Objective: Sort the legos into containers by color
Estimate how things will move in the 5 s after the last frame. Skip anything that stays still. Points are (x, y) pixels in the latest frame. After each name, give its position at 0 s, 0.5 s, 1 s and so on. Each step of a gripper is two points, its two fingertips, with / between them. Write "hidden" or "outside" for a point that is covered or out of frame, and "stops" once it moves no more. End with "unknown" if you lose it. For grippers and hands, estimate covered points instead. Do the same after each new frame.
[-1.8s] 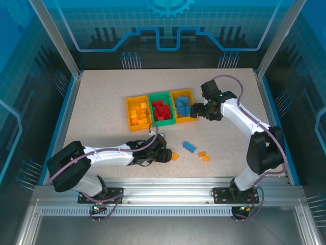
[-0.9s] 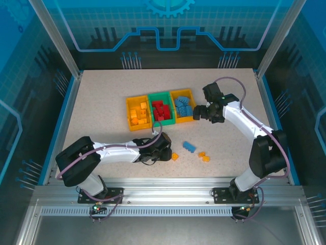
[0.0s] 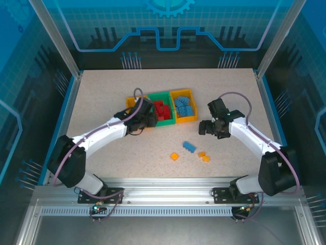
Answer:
blue lego brick: (189, 147) (189, 147) (189, 146) (189, 145) (189, 144) hidden (183, 100) (179, 99) stops
robot's left gripper: (148, 119)/(154, 119) (133, 108)/(139, 107) (131, 110)/(143, 107) (132, 113)/(148, 110) (129, 123)/(145, 119) (143, 135)/(160, 134) (160, 148)/(176, 154) (167, 152)/(180, 161) (172, 154)/(177, 158) (165, 139)/(169, 141) (138, 109)/(144, 110)
robot's right gripper: (203, 131)/(220, 132) (202, 143)/(216, 144) (195, 146)/(207, 145) (187, 151)/(197, 146) (188, 148)/(191, 146) (187, 106)/(190, 105) (183, 99)/(188, 99) (179, 98)/(191, 98) (194, 112)/(209, 112) (203, 135)/(217, 136) (193, 151)/(207, 149)

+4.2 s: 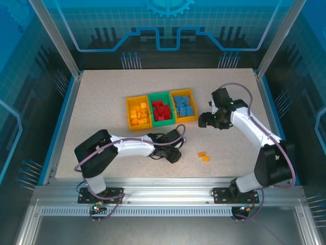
small orange lego brick: (202, 154) (202, 154) (202, 154) (202, 154) hidden hidden hidden hidden (138, 109) stops
robot's left gripper: (172, 153)/(177, 156) (153, 115)/(158, 116) (136, 112)/(142, 112) (135, 114)/(145, 113) (133, 112)/(144, 111) (124, 128)/(140, 125) (121, 144)/(138, 139) (127, 147)/(145, 145) (175, 147)/(193, 153) (194, 153)/(210, 158) (198, 158)/(210, 161)
robot's right gripper: (202, 124)/(217, 125) (198, 145)/(213, 145) (193, 154)/(207, 152) (195, 157)/(205, 155) (198, 155)/(203, 153) (171, 124)/(176, 124) (141, 105)/(144, 105) (134, 107)/(146, 108) (187, 110)/(204, 112) (221, 124)/(238, 131) (223, 123)/(241, 130)

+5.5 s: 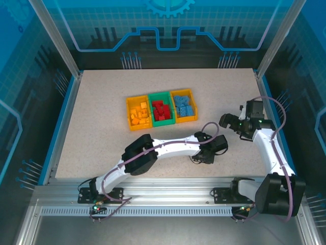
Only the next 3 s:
robot's left gripper: (199, 159)/(205, 160) (177, 144)/(182, 144) (135, 116)/(140, 115) (130, 113)/(145, 111) (113, 113)/(131, 109) (98, 116)/(116, 113) (100, 115)/(118, 112)
robot's right gripper: (223, 122)/(239, 129) (213, 122)/(230, 125) (215, 121)/(233, 122) (218, 121)/(236, 121) (215, 115)/(232, 114) (210, 116)/(227, 114) (210, 116)/(227, 114)

